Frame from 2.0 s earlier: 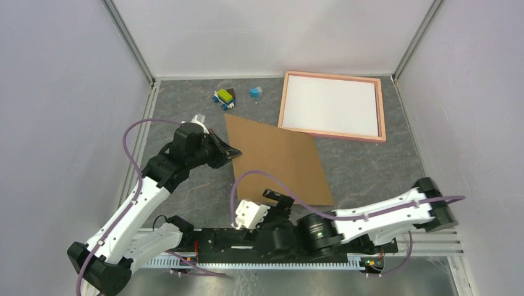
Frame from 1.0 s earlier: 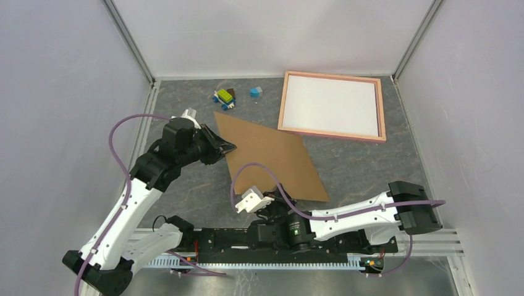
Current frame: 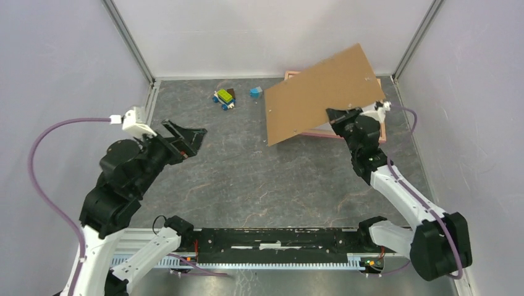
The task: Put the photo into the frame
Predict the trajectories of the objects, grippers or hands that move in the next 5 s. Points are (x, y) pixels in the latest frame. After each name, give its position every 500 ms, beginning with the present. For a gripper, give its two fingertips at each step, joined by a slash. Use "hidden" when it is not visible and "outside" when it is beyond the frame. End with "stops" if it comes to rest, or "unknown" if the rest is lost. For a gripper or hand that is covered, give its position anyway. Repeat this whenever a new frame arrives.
brown backing board: (322, 96) (335, 104) (334, 103) (333, 99) (332, 99) (331, 102) (331, 103) (331, 104) (332, 113) (333, 123) (333, 127)
wooden picture frame: (332, 105) (332, 105) (332, 105) (332, 104) (332, 104) (331, 104) (331, 105) (331, 105) (332, 114) (333, 123) (333, 127)
robot's left gripper: (186, 136)/(205, 128) (209, 140)/(228, 133) (219, 141)/(238, 136) (222, 141)/(241, 136) (222, 141)/(241, 136) (223, 142)/(242, 137) (223, 142)/(242, 137) (224, 143)/(242, 138) (224, 144)/(242, 140) stops
robot's right gripper: (328, 109)/(328, 109) (345, 119)/(345, 119) (342, 115)/(342, 115) (341, 111)/(341, 111) (341, 108)/(340, 112) (341, 103)/(340, 119) (339, 110)/(340, 129) (338, 112)/(341, 132) (339, 124)/(343, 144) (341, 137)/(346, 158) (323, 126)/(338, 139)

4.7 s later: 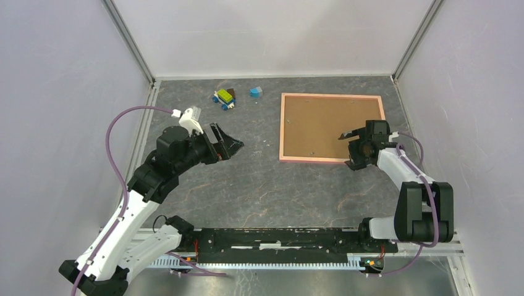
brown backing board: (333, 127) (333, 127) (333, 127) (332, 128) (312, 136) (269, 151) stops
wooden picture frame: (333, 127) (333, 127) (333, 127) (332, 128) (312, 136) (269, 151) stops
robot's left gripper: (224, 147)/(242, 143) (224, 147)/(242, 143) (222, 149)/(240, 144) (221, 149)/(239, 145) (212, 152)/(231, 146) (195, 164)/(215, 156) (201, 161)/(223, 157) (208, 164)/(215, 163) stops
robot's right gripper: (341, 139)/(346, 161) (293, 116)/(312, 118) (273, 125)/(289, 121) (275, 134)/(285, 130) (254, 146)/(266, 145) (239, 147)/(254, 145) (303, 147)/(323, 138) (317, 147)/(336, 141) (316, 151)/(329, 148) (312, 158)/(323, 154) (312, 159)/(322, 155)

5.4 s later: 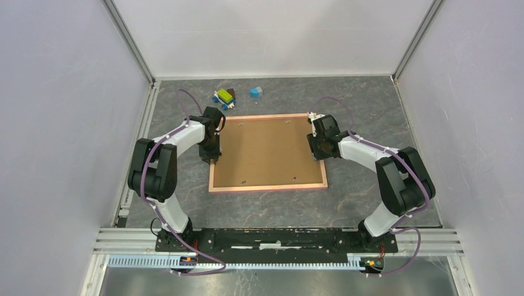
robot's left gripper: (211, 163)/(214, 163) (211, 163)/(214, 163) (212, 163)/(215, 163) (212, 163)/(215, 163) (214, 165)/(216, 165) (219, 167)/(222, 167) (220, 167)/(222, 167) (221, 138)/(234, 140) (230, 191)/(248, 180) (252, 196)/(259, 183) (258, 187)/(259, 185)
robot's right gripper: (314, 157)/(322, 155) (317, 156)/(322, 156) (313, 156)/(324, 158) (319, 157)/(323, 158) (311, 162)/(332, 162) (309, 156)/(330, 151) (313, 169)/(333, 165) (300, 197)/(317, 194) (306, 148)/(328, 139) (305, 155)/(327, 145) (308, 158)/(330, 148)

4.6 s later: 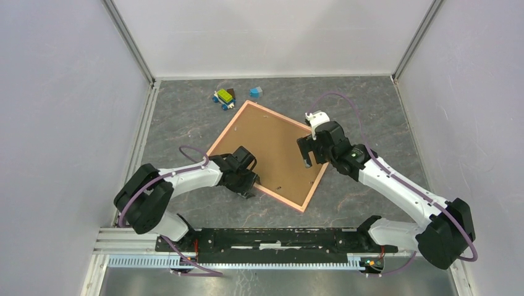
brown backing board: (273, 151) (277, 153) (272, 163) (267, 168) stops
wooden picture frame: (273, 151) (277, 153) (272, 163) (267, 168) stops
robot's left gripper: (253, 194)/(259, 185) (256, 184)/(258, 183) (232, 179)/(234, 179) (225, 178)/(227, 178) stops
robot's right gripper: (306, 156)/(328, 146) (309, 160)/(331, 150) (314, 168)/(333, 161) (308, 179)/(325, 173) (305, 182)/(320, 180) (311, 181)/(315, 182) (304, 181)/(324, 182) (292, 143)/(314, 136) (293, 137)/(308, 132) (295, 139)/(307, 136) (298, 137)/(304, 136)

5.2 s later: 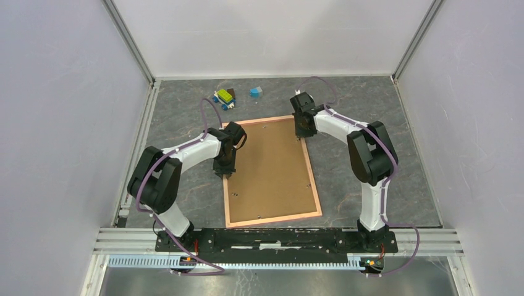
brown backing board: (267, 168) (267, 173) (276, 156) (279, 153) (279, 152) (281, 149) (285, 166) (276, 172) stops
wooden picture frame: (267, 168) (267, 173) (276, 156) (279, 153) (279, 152) (281, 149) (285, 166) (276, 172) stops
robot's left gripper: (225, 178)/(227, 178) (224, 176)/(226, 177) (227, 145)/(239, 147) (231, 184)/(248, 170) (260, 200)/(265, 190) (255, 196)/(257, 193) (235, 184)/(238, 184) (218, 179)/(220, 179) stops
robot's right gripper: (301, 137)/(303, 136) (307, 147)/(310, 146) (307, 175)/(319, 174) (313, 165)/(327, 163) (317, 164)/(330, 162) (318, 165)/(332, 163) (321, 152)/(336, 148) (321, 167)/(334, 163) (322, 169)/(331, 168) (323, 169)/(331, 168) (327, 170)/(331, 170)

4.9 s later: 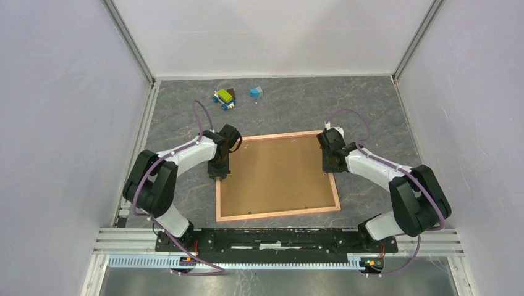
brown backing board: (273, 173) (273, 174) (282, 162) (282, 162) (282, 162) (283, 160) (284, 163) (279, 171) (276, 176) stops
wooden picture frame: (273, 173) (273, 174) (282, 162) (282, 162) (282, 162) (283, 160) (284, 163) (279, 171) (276, 176) stops
robot's left gripper: (218, 180)/(220, 180) (217, 179)/(220, 179) (219, 156)/(231, 157) (239, 197)/(256, 183) (267, 212)/(275, 195) (272, 204)/(276, 197) (258, 193)/(258, 193) (238, 179)/(238, 179) (233, 178)/(233, 178) stops
robot's right gripper: (326, 169)/(331, 169) (321, 170)/(332, 170) (311, 172)/(327, 171) (316, 157)/(334, 154) (319, 159)/(337, 157) (320, 159)/(337, 157) (322, 163)/(340, 159) (319, 168)/(333, 163) (314, 184)/(328, 178) (312, 187)/(326, 181) (313, 191)/(326, 186)

